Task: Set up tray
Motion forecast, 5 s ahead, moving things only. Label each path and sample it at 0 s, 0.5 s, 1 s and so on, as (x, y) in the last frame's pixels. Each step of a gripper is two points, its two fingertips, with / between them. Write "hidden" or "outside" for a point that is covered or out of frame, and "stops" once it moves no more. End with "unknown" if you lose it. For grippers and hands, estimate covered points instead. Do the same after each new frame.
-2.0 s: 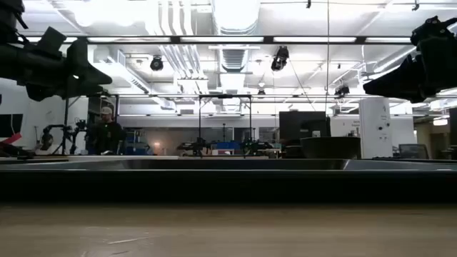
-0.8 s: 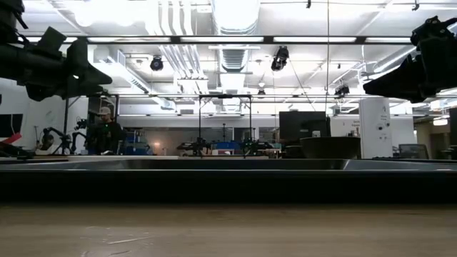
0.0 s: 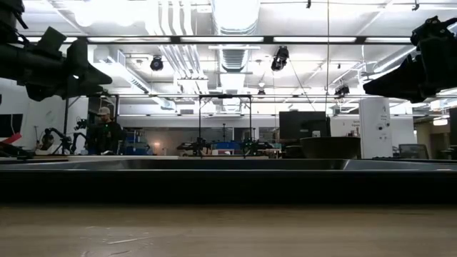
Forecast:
robot's left gripper: (102, 89)/(112, 84) (102, 89)/(112, 84) (102, 89)/(112, 84) (102, 89)/(112, 84) (102, 89)/(112, 84) (102, 89)/(112, 84) (102, 89)/(112, 84) (102, 89)/(112, 84) (105, 87)/(113, 80) (122, 52)/(118, 40) (95, 42)/(61, 25)

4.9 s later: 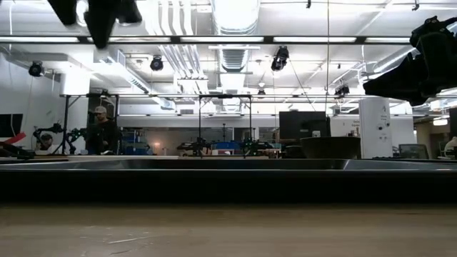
beige mug: hidden hidden hidden hidden hidden hidden (1, 59) (100, 75) (138, 97) (146, 126) (149, 140)
robot's left gripper: (103, 46)/(76, 29) outside outside outside outside outside outside (139, 56)/(139, 56) (155, 82)/(155, 82) (168, 116)/(168, 116) (161, 133)/(161, 133)
robot's right gripper: (363, 87)/(364, 91) (363, 89)/(364, 92) (363, 92)/(363, 95) (363, 92)/(364, 95) (363, 92)/(364, 95) (363, 92)/(364, 95) (363, 92)/(364, 95) (371, 88)/(367, 93) (376, 88)/(370, 93) (376, 101)/(370, 105) (376, 101)/(370, 105)

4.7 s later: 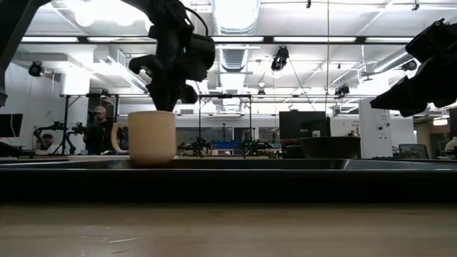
robot's left gripper: (164, 121)/(164, 121) (164, 129)/(164, 129) (164, 124)/(163, 123) (163, 121)/(162, 121) (154, 101)/(153, 100) (91, 97)/(90, 97) (91, 121)/(89, 120) (107, 135)/(107, 135) (155, 115)/(160, 115) (167, 142)/(172, 143) (178, 147)/(184, 147)
robot's right gripper: (376, 101)/(370, 105) (376, 101)/(370, 105) (376, 101)/(370, 105) (376, 101)/(370, 105) (376, 101)/(370, 105) (377, 111)/(371, 114) stops

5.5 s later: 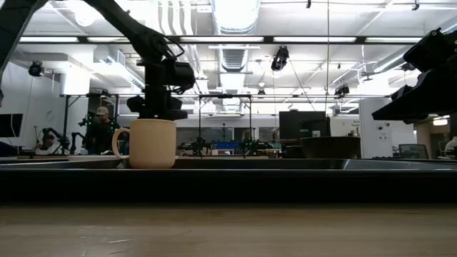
white plate: (124, 160) (124, 160) (124, 160) (124, 160) (124, 160) (124, 160) (124, 160) (125, 160) (130, 156) (133, 143) (140, 124)
robot's left gripper: (153, 141)/(157, 142) (145, 140)/(147, 142) (142, 152)/(143, 153) (140, 158)/(141, 159) (138, 158)/(138, 159) (129, 150)/(131, 152) (118, 154)/(120, 156) (113, 159)/(115, 160) (107, 155)/(107, 156) (110, 120)/(111, 120) (115, 106)/(115, 106)

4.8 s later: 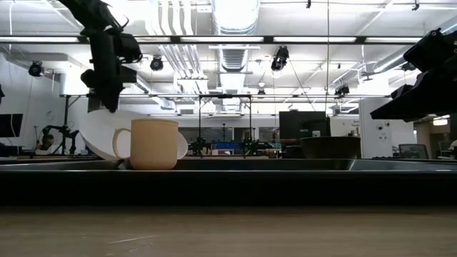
white plate: (133, 137) (151, 105) (170, 73) (189, 65) (209, 91) (229, 117) (238, 137) (231, 148) (224, 160) (227, 162) (230, 164)
robot's left gripper: (112, 112)/(112, 112) (126, 91)/(126, 91) (149, 47)/(149, 47) (168, 31)/(168, 31) (199, 50)/(199, 50) (220, 76)/(220, 76) (227, 110)/(227, 110) (214, 136)/(214, 136) (214, 147)/(214, 147) (214, 154)/(214, 154) (223, 147)/(224, 146)
robot's right gripper: (376, 113)/(371, 116) (376, 114)/(370, 115) (365, 104)/(363, 109) (362, 81)/(357, 88) (364, 93)/(360, 98) (365, 98)/(361, 103) stops

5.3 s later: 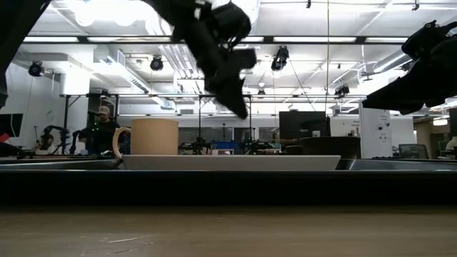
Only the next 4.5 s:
dark bowl: (330, 149) (330, 149) (330, 149) (330, 149) (330, 149) (330, 146) (326, 129) (306, 82) (277, 83) (247, 79)
robot's left gripper: (244, 114)/(246, 113) (248, 66)/(249, 64) (235, 89)/(236, 88) (230, 82)/(231, 81) (224, 81)/(225, 80) (222, 84)/(223, 83) (223, 84)/(223, 83) (231, 80)/(228, 81) (227, 40)/(223, 43) (214, 58)/(209, 60)
robot's right gripper: (366, 99)/(362, 104) (351, 67)/(351, 71) (349, 83)/(363, 84) (345, 124)/(360, 123) (346, 139)/(362, 137) (352, 155)/(362, 155) (349, 126)/(349, 126) (317, 77)/(317, 77) (291, 96)/(291, 96) (257, 87)/(257, 87)

